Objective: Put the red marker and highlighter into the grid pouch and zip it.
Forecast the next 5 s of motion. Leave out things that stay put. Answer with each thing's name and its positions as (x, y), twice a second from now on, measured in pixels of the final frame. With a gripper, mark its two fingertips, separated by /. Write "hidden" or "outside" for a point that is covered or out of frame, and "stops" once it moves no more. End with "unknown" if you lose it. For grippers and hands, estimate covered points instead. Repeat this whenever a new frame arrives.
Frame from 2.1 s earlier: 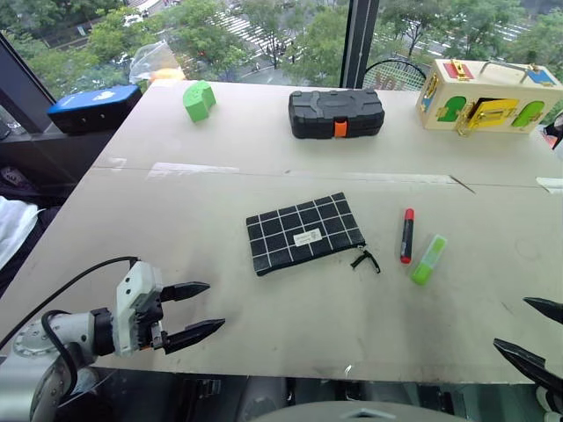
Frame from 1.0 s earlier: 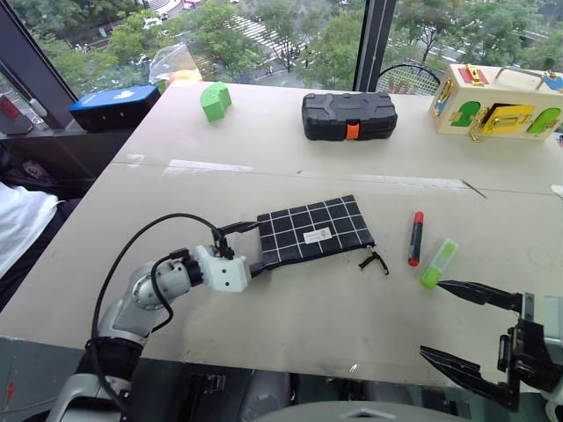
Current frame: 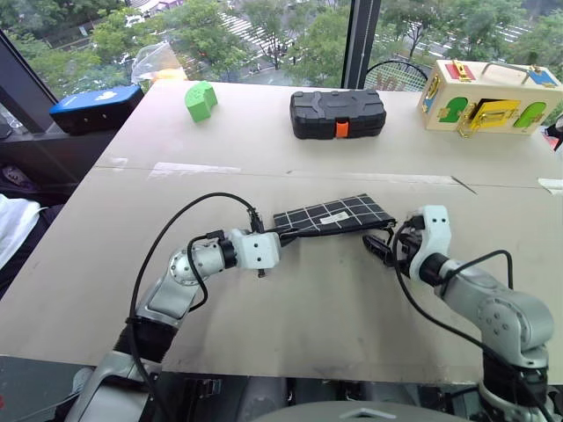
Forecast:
black grid pouch: (334, 217) (341, 218) (343, 220) (347, 220) (351, 219) (355, 217) (347, 208) (340, 210) (336, 212) (335, 213) (338, 205)
left gripper: (298, 230)/(298, 235) (305, 224)/(305, 228) (307, 216)/(308, 221) (314, 217)/(315, 222) (318, 220)/(319, 225) (321, 224)/(322, 228) (309, 216)/(310, 221) (305, 225)/(307, 229) (304, 232)/(306, 237) (304, 231)/(305, 236) (301, 216)/(303, 221)
right gripper: (384, 229)/(362, 236) (384, 230)/(379, 233) (376, 241)/(372, 244) (347, 236)/(344, 240) (329, 239)/(326, 243) (311, 242)/(308, 246) (357, 216)/(351, 225) (366, 215)/(365, 220) (351, 222)/(351, 228) (352, 209)/(350, 229) (386, 221)/(374, 238)

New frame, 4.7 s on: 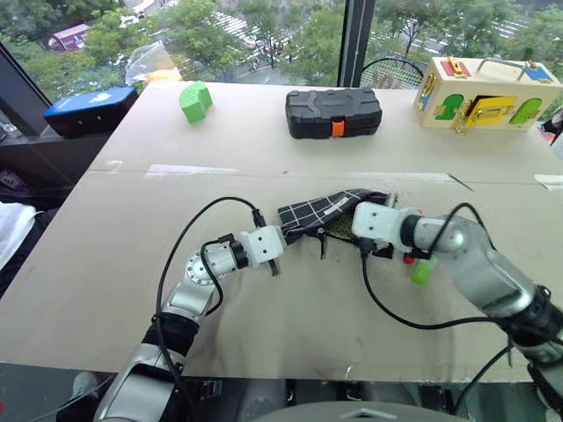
black grid pouch: (336, 214) (340, 200) (349, 191) (356, 192) (354, 200) (347, 201) (339, 195) (338, 193) (350, 200) (360, 214) (361, 212)
red marker: (412, 236) hidden hidden (421, 221) (395, 205) hidden hidden hidden hidden hidden hidden
green highlighter: (427, 258) (428, 259) (431, 262) (433, 263) (430, 262) (436, 264) (438, 264) (440, 257) (413, 236) (385, 221) (374, 212)
left gripper: (304, 229)/(305, 234) (299, 207)/(301, 212) (307, 199)/(309, 204) (313, 198)/(314, 202) (315, 205)/(317, 209) (311, 209)/(312, 213) (303, 206)/(305, 210) (303, 205)/(305, 209) (311, 208)/(313, 213) (324, 221)/(325, 225) (323, 217)/(325, 221)
right gripper: (356, 200)/(354, 230) (406, 234)/(387, 243) (432, 233)/(421, 240) (433, 227)/(428, 235) (396, 204)/(393, 211) (384, 187)/(376, 207) (418, 226)/(400, 242) (444, 260)/(428, 267) (427, 243)/(416, 254) (390, 221)/(385, 234) (368, 224)/(355, 241)

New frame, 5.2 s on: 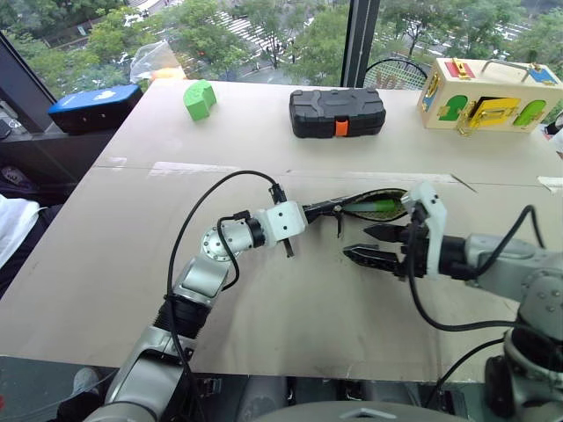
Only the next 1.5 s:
right gripper: (363, 229)/(343, 251) (324, 212)/(317, 217) (326, 208)/(323, 212) (410, 204)/(407, 207)

